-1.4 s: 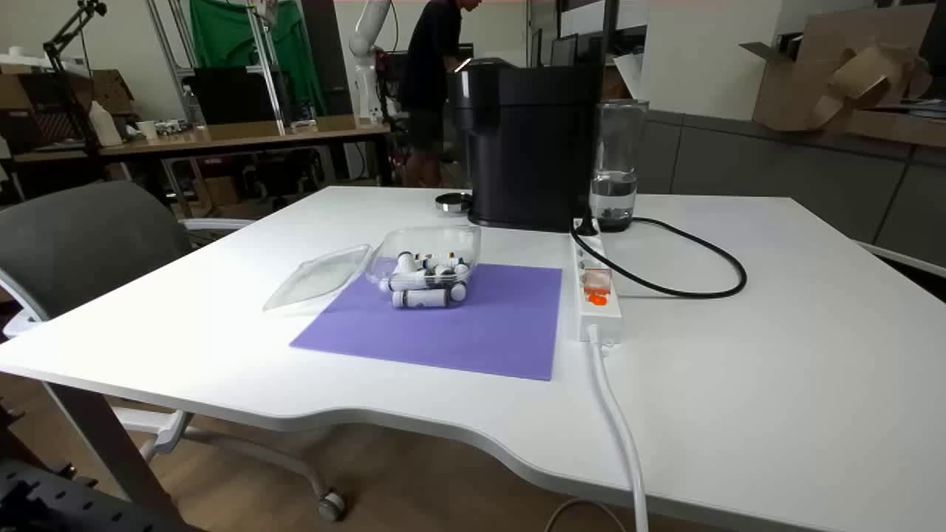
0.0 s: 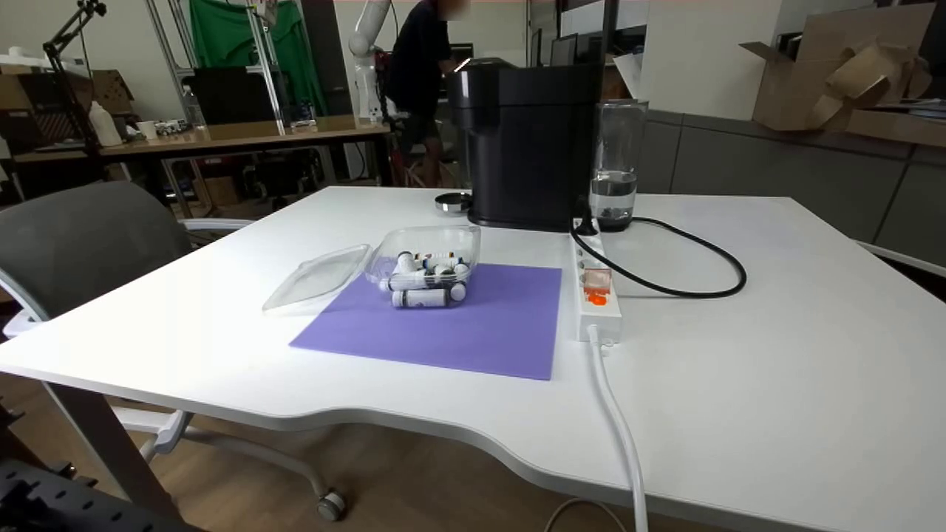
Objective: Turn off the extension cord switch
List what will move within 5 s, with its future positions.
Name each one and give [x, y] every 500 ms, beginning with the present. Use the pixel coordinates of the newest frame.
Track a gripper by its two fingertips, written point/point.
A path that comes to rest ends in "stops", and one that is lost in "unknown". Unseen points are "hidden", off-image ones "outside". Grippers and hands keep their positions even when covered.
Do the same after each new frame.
black robot gripper: outside outside outside [483, 146]/[545, 142] [559, 200]/[575, 200] [586, 219]/[592, 219] [583, 241]/[590, 241] [598, 262]/[605, 262] [591, 270]/[599, 270] [591, 282]/[599, 282] [593, 297]/[600, 297]

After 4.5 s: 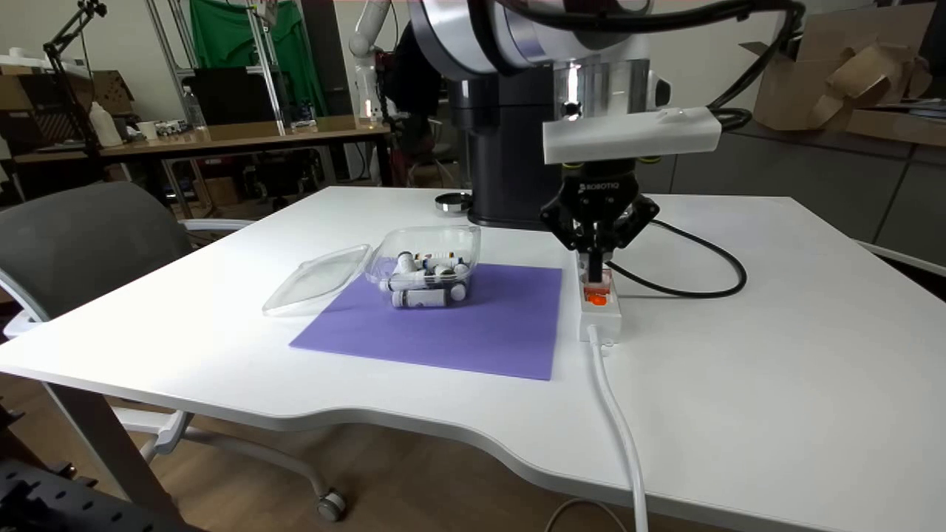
black robot gripper: [591, 282]/[599, 282] [593, 297]/[600, 297] [595, 300]/[601, 300] [596, 301]/[603, 301] [594, 301]/[602, 301] [587, 299]/[593, 299] [577, 285]/[584, 285] [569, 236]/[580, 235] [546, 196]/[585, 192] [526, 163]/[594, 155] [516, 149]/[603, 137]

